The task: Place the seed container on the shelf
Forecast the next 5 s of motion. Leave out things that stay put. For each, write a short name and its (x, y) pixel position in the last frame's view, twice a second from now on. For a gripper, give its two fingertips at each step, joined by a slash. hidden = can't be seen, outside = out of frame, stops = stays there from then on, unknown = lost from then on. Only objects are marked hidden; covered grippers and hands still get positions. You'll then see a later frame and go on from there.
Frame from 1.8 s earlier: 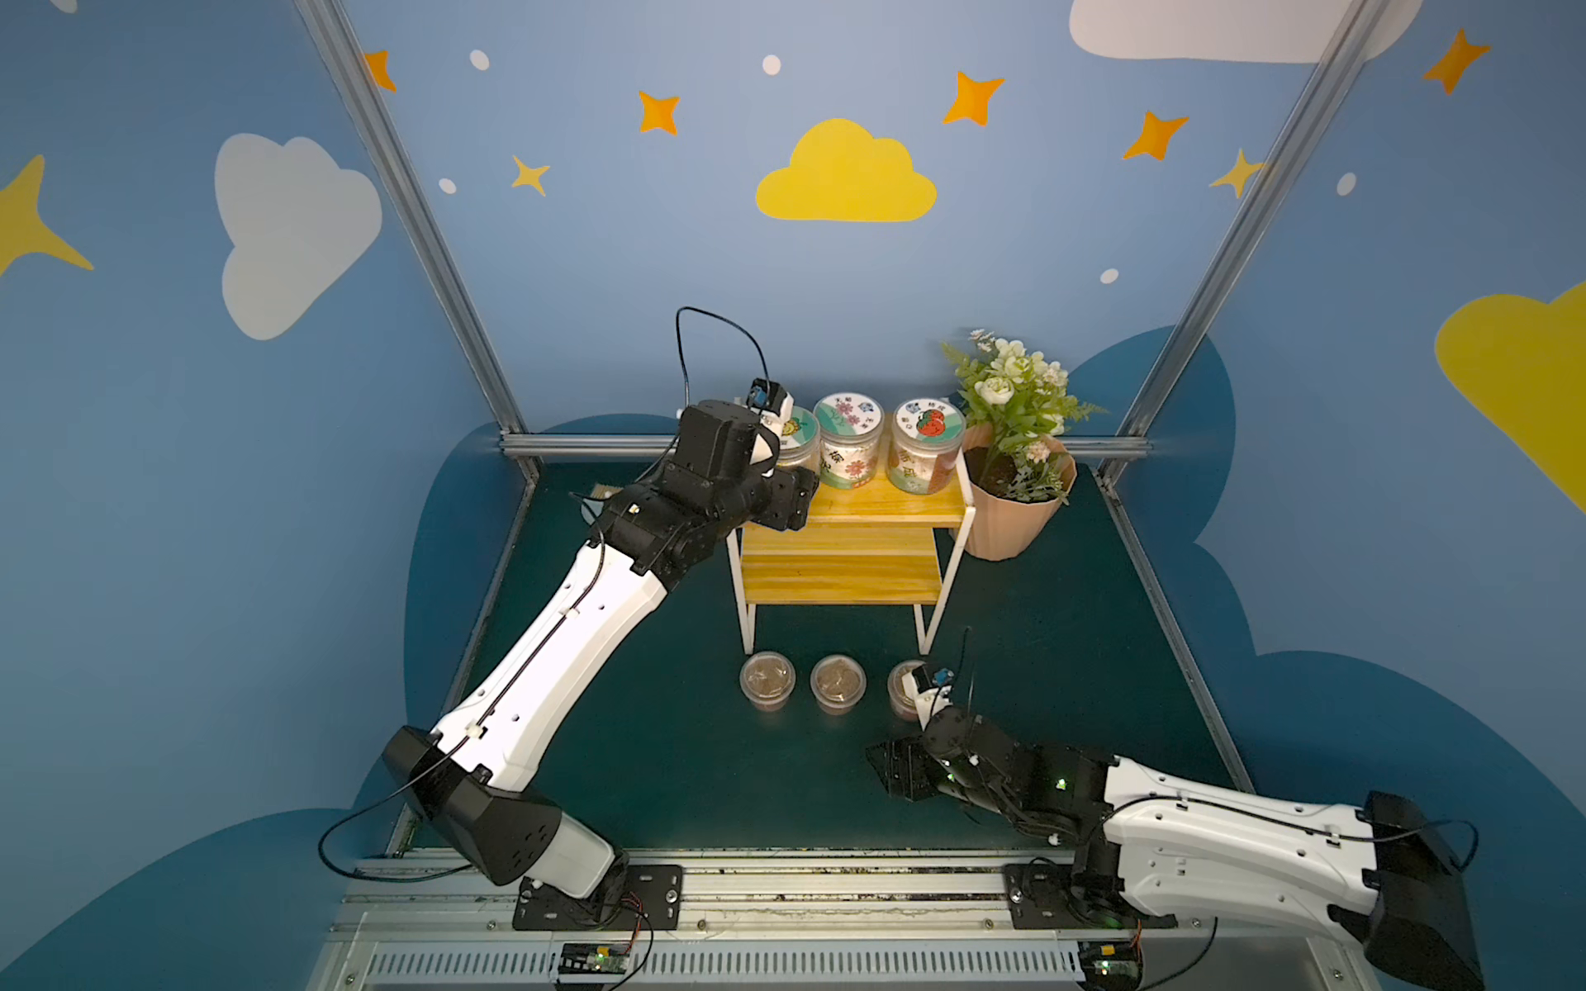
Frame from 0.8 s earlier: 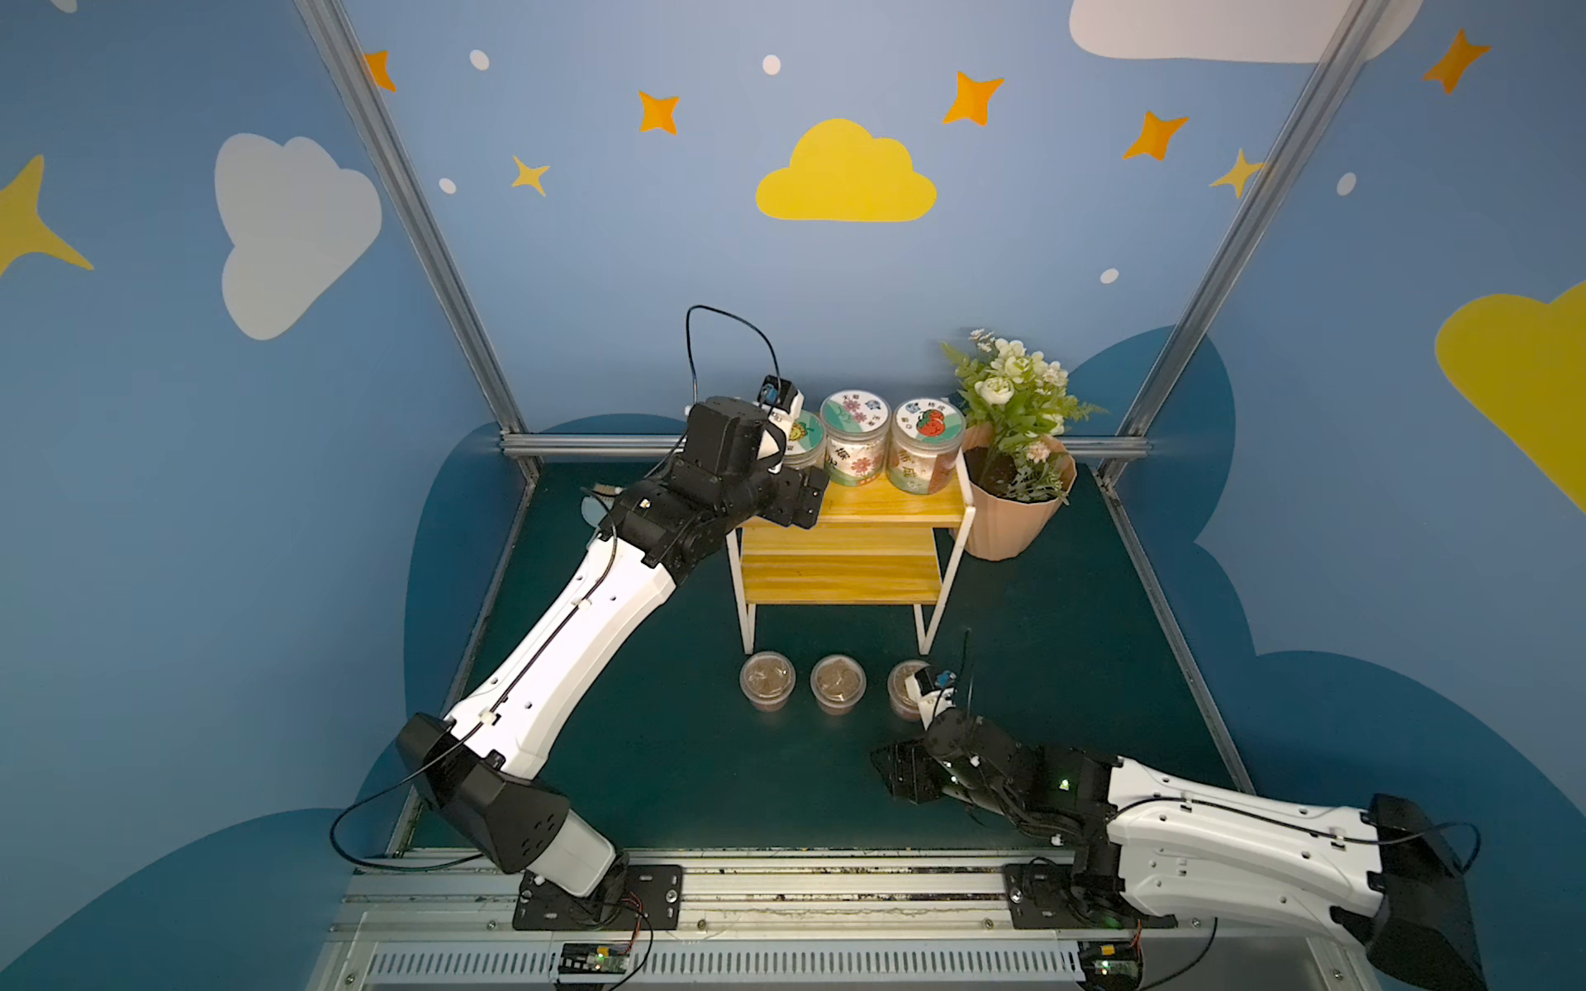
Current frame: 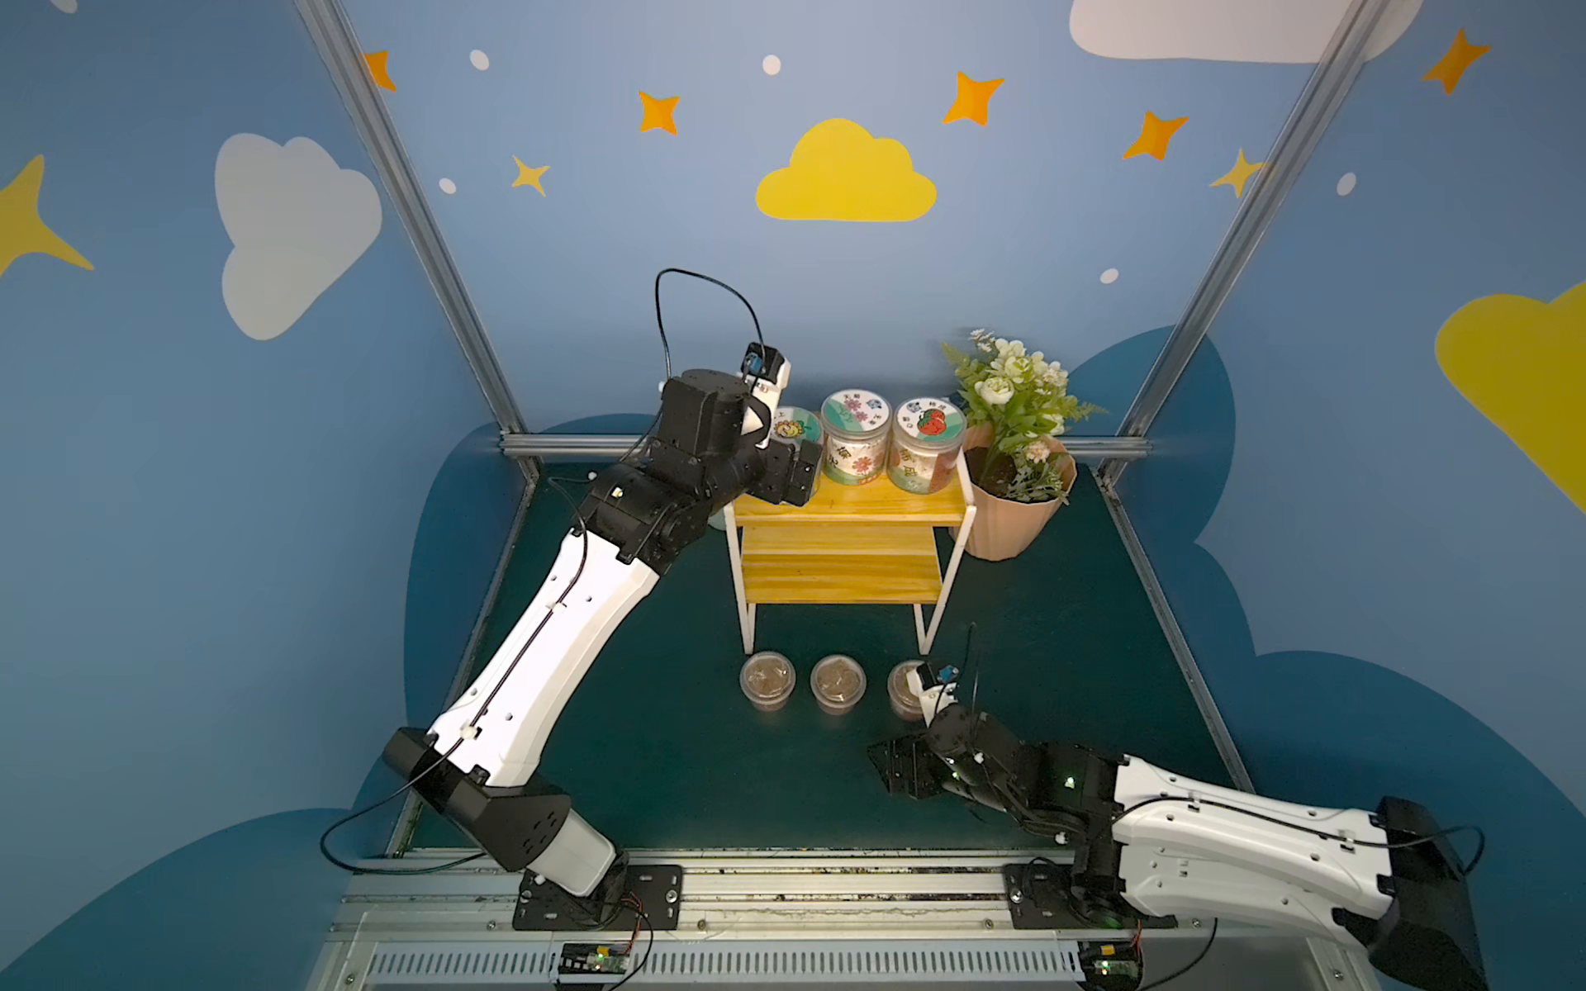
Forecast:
left gripper: (761, 434)/(820, 448) (750, 438)/(804, 455) (717, 483)/(753, 502) (692, 549)/(716, 565) (685, 602)/(706, 614) (687, 629)/(705, 637) (698, 639)/(710, 661) (706, 644)/(711, 684) (712, 646)/(713, 684) stops
right gripper: (872, 756)/(892, 738) (887, 754)/(907, 736) (916, 755)/(938, 739) (925, 768)/(947, 752) (909, 779)/(933, 764) (895, 764)/(925, 754) (885, 744)/(928, 736) (877, 728)/(932, 721) (877, 722)/(934, 717) (882, 715)/(939, 710) (887, 710)/(943, 706)

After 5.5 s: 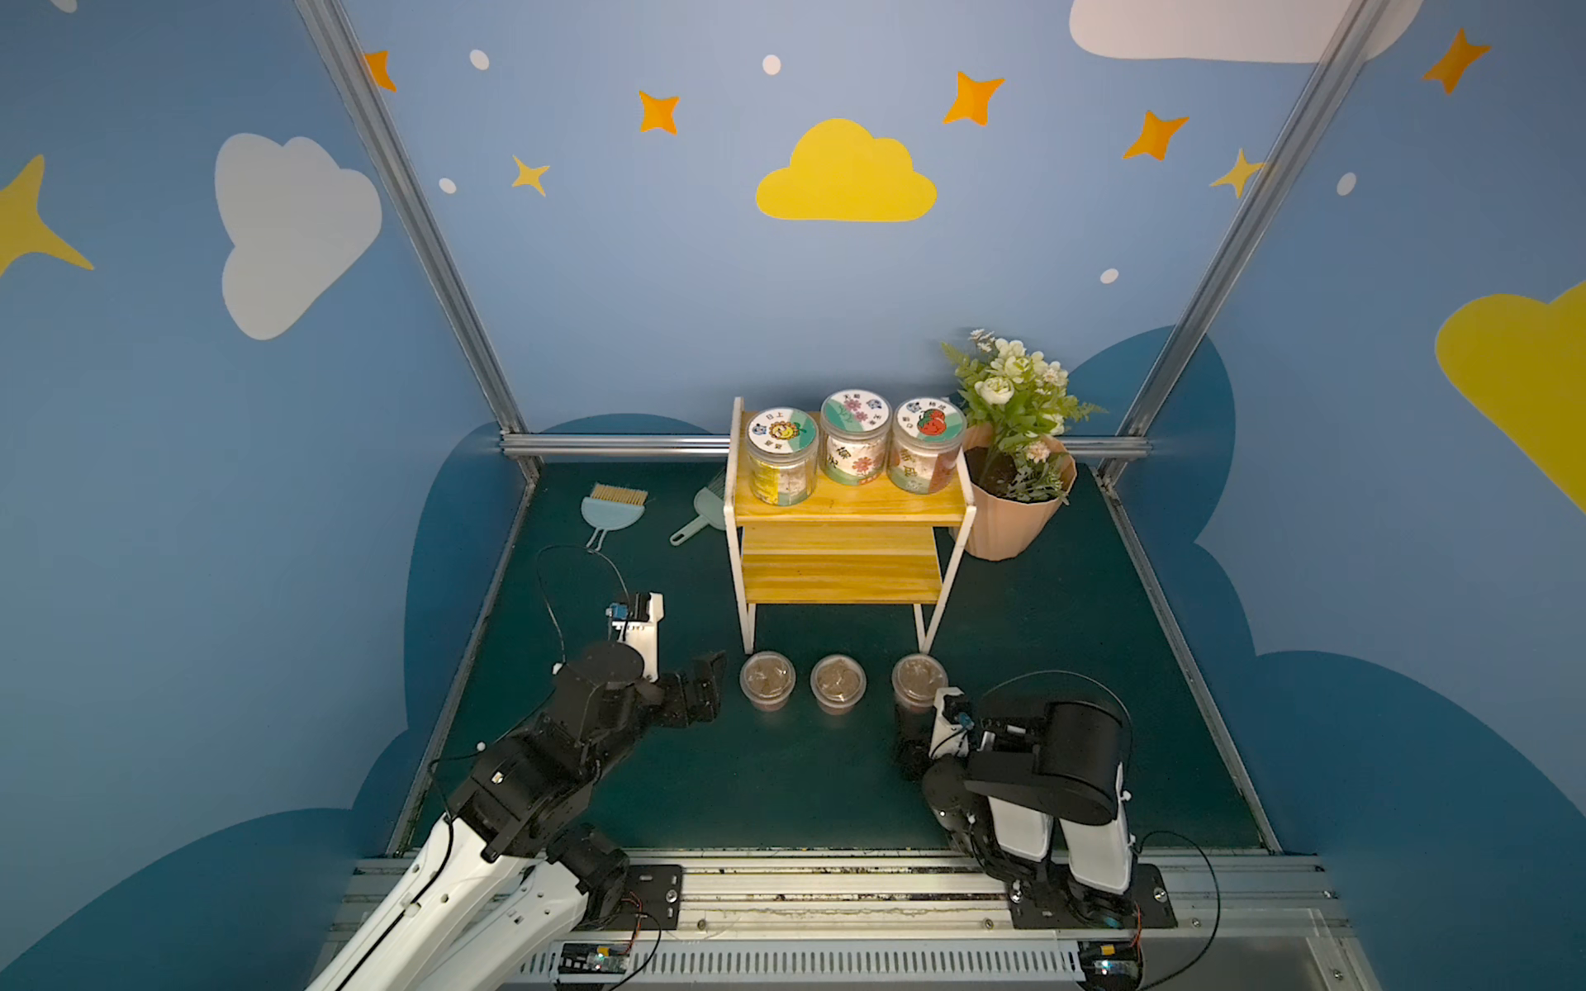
small clear seed container: (919, 684) (919, 684) (918, 684) (917, 684) (923, 681) (927, 684) (920, 693) (911, 686) (907, 668) (913, 674) (908, 650)
right gripper: (892, 706)/(947, 704) (887, 713)/(946, 709) (884, 711)/(944, 705) (887, 700)/(945, 696) (895, 694)/(952, 691) (901, 695)/(955, 693) (896, 703)/(948, 701) (886, 698)/(939, 695) (882, 683)/(936, 681) (888, 689)/(942, 686) (883, 666)/(937, 662)

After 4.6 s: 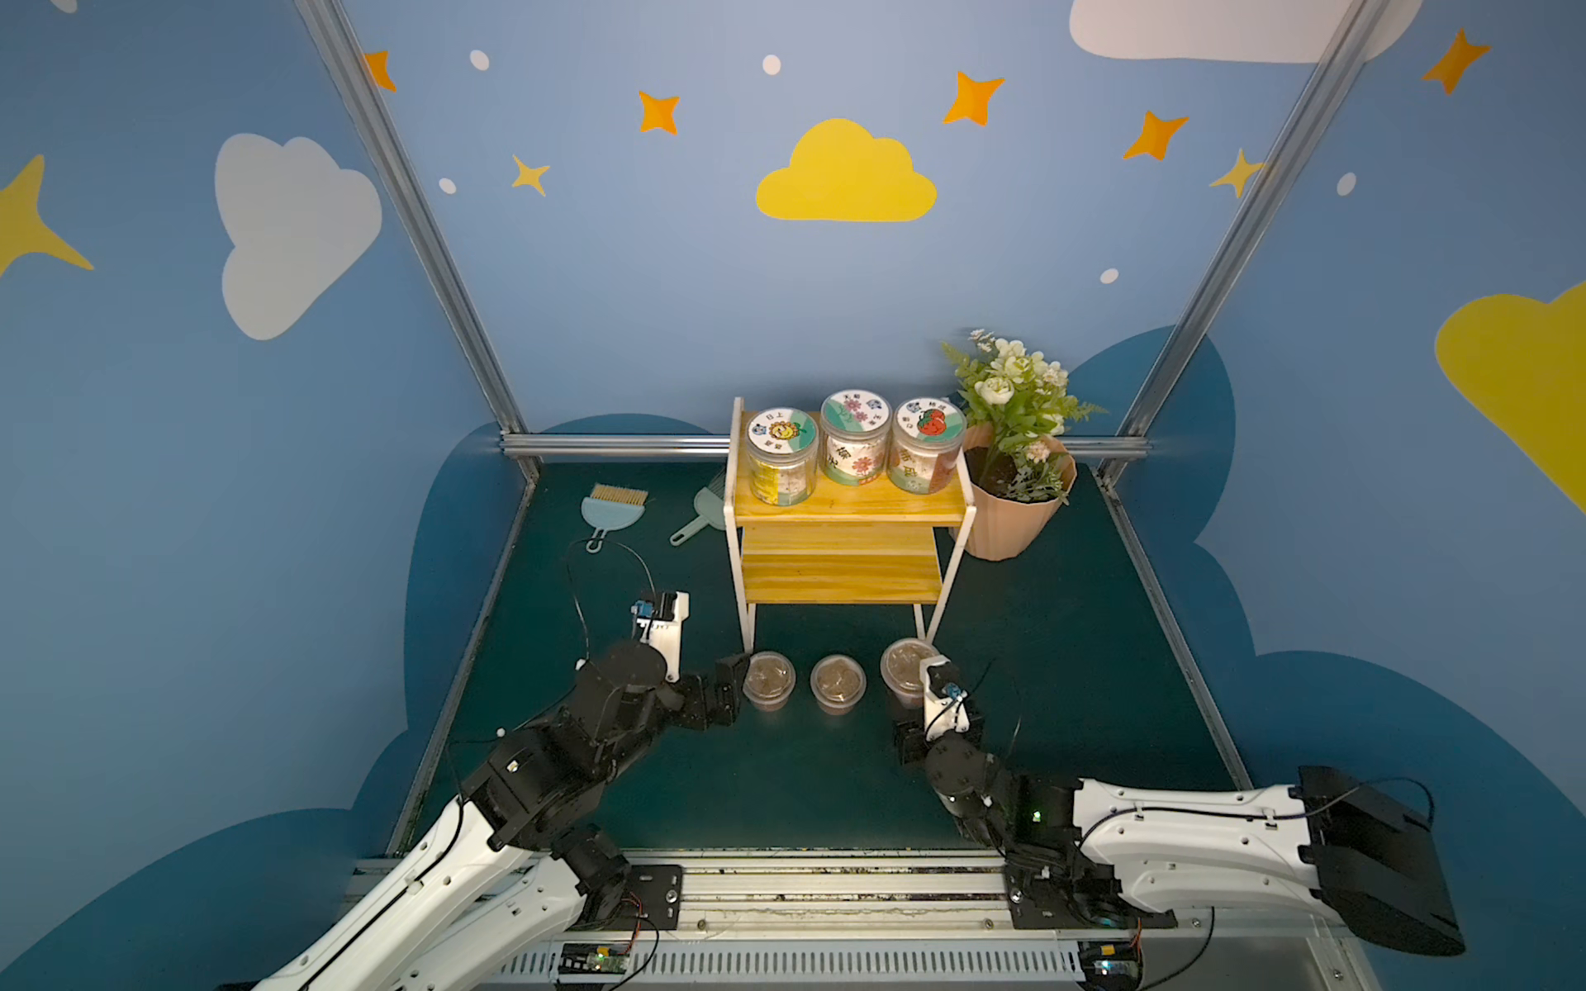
small clear seed container: (909, 671) (907, 644) (904, 609) (903, 585) (899, 564) (891, 551) stops
left gripper: (748, 657)/(741, 701) (756, 654)/(748, 696) (778, 642)/(773, 686) (785, 638)/(778, 683) (787, 640)/(780, 683) (786, 646)/(778, 688) (781, 657)/(772, 697) (777, 667)/(768, 707) (782, 683)/(783, 712) (812, 689)/(835, 703) (828, 683)/(867, 696)
right gripper: (885, 686)/(939, 684) (882, 661)/(937, 657) (877, 624)/(934, 619) (876, 602)/(931, 597) (873, 580)/(926, 576) (868, 564)/(919, 562) (862, 561)/(916, 558) (857, 567)/(916, 564) (871, 612)/(928, 607) (894, 682)/(938, 673) (901, 711)/(939, 701)

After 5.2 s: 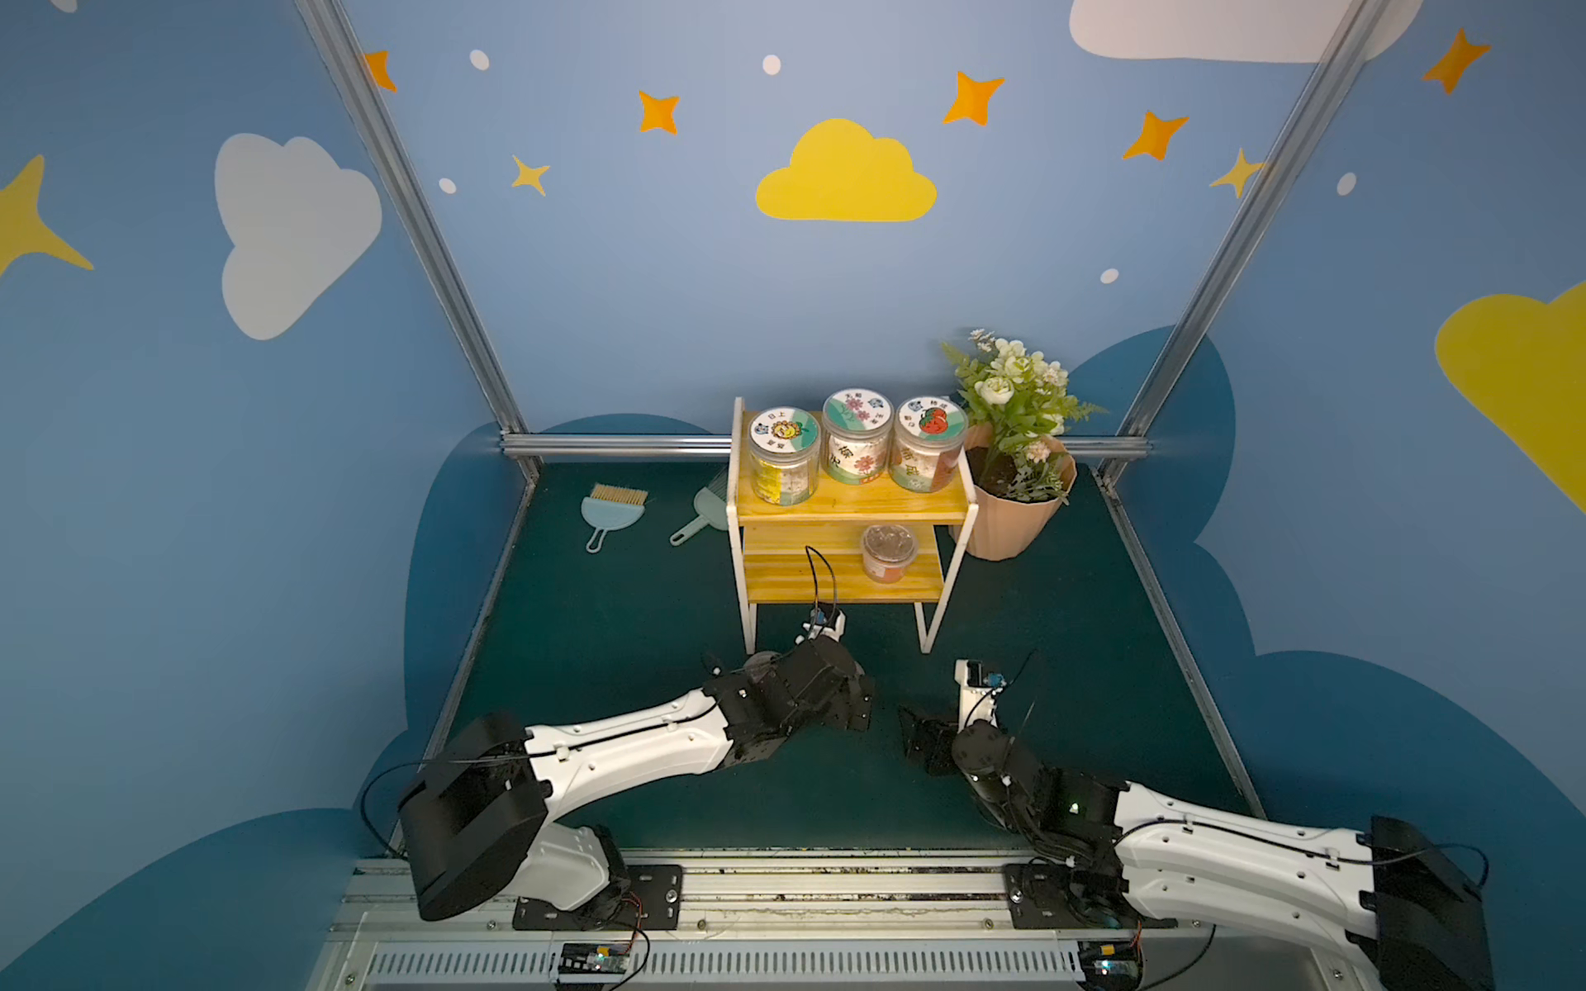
left gripper: (828, 681)/(872, 696) (828, 686)/(875, 704) (828, 691)/(875, 709) (838, 711)/(888, 735) (838, 691)/(892, 709) stops
right gripper: (902, 714)/(939, 704) (904, 723)/(942, 714) (912, 741)/(947, 731) (915, 757)/(948, 744) (904, 783)/(937, 766) (873, 781)/(909, 760) (857, 767)/(902, 748) (852, 763)/(900, 743) (852, 760)/(900, 741) (852, 754)/(902, 737) (849, 746)/(900, 730)

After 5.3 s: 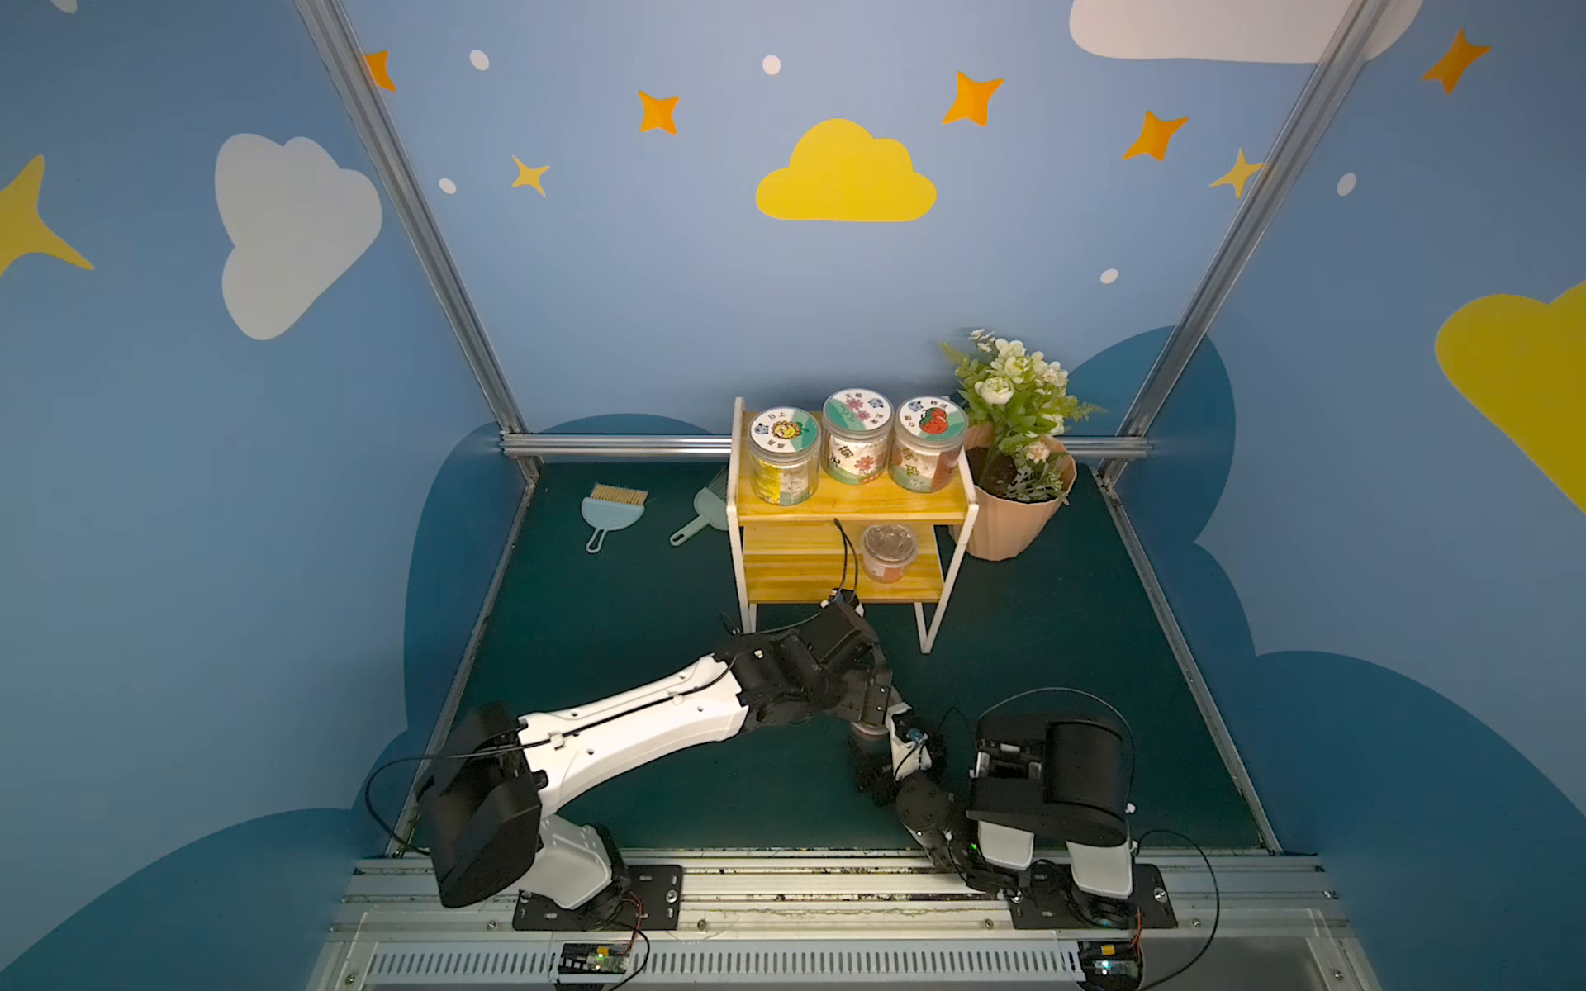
small clear seed container: (870, 709) (874, 709) (872, 706) (879, 704) (876, 706) (874, 708) (866, 698) (858, 666) (852, 629) (846, 592) (840, 573)
left gripper: (842, 696)/(885, 714) (833, 692)/(867, 712) (821, 682)/(846, 709) (806, 679)/(829, 706) (797, 672)/(817, 700) (786, 667)/(804, 698) (779, 658)/(793, 692) (776, 648)/(788, 683) (772, 639)/(783, 675) (769, 630)/(779, 668) (761, 625)/(770, 662)
right gripper: (848, 741)/(900, 726) (846, 727)/(902, 715) (847, 721)/(902, 709) (855, 719)/(907, 706) (852, 722)/(904, 709) (851, 725)/(903, 712) (842, 715)/(896, 704) (833, 683)/(888, 674) (827, 645)/(882, 637) (821, 607)/(876, 600) (814, 588)/(870, 581)

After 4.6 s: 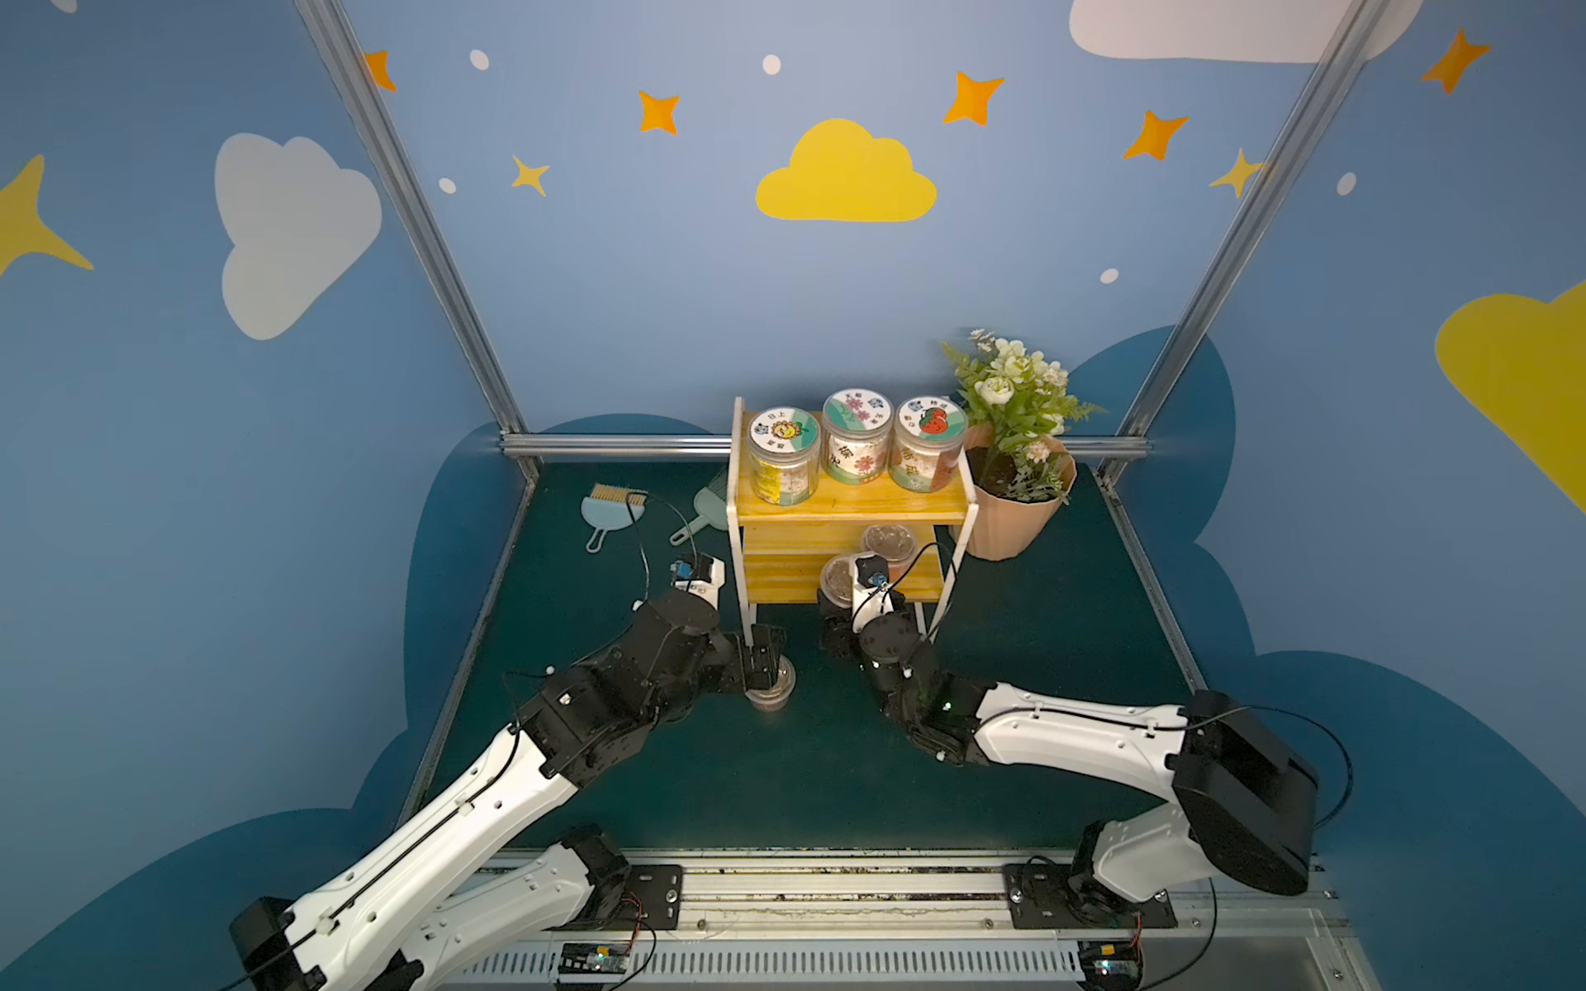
small clear seed container: (845, 587) (840, 571) (838, 560) (839, 560) (840, 560) (843, 563) (845, 564) (843, 559) stops
left gripper: (768, 629)/(778, 666) (759, 624)/(769, 661) (753, 619)/(763, 659) (753, 621)/(763, 661) (753, 626)/(763, 665) (751, 643)/(753, 682) (751, 657)/(751, 694) (752, 666)/(757, 703) (758, 671)/(766, 709) (767, 668)/(775, 704) (778, 665)/(787, 703)
right gripper: (820, 602)/(875, 595) (813, 586)/(870, 579) (810, 572)/(865, 567) (809, 571)/(868, 567) (808, 576)/(872, 573) (812, 599)/(870, 591) (833, 627)/(880, 615) (839, 599)/(883, 588) (839, 577)/(881, 567) (848, 608)/(890, 596) (878, 666)/(915, 652)

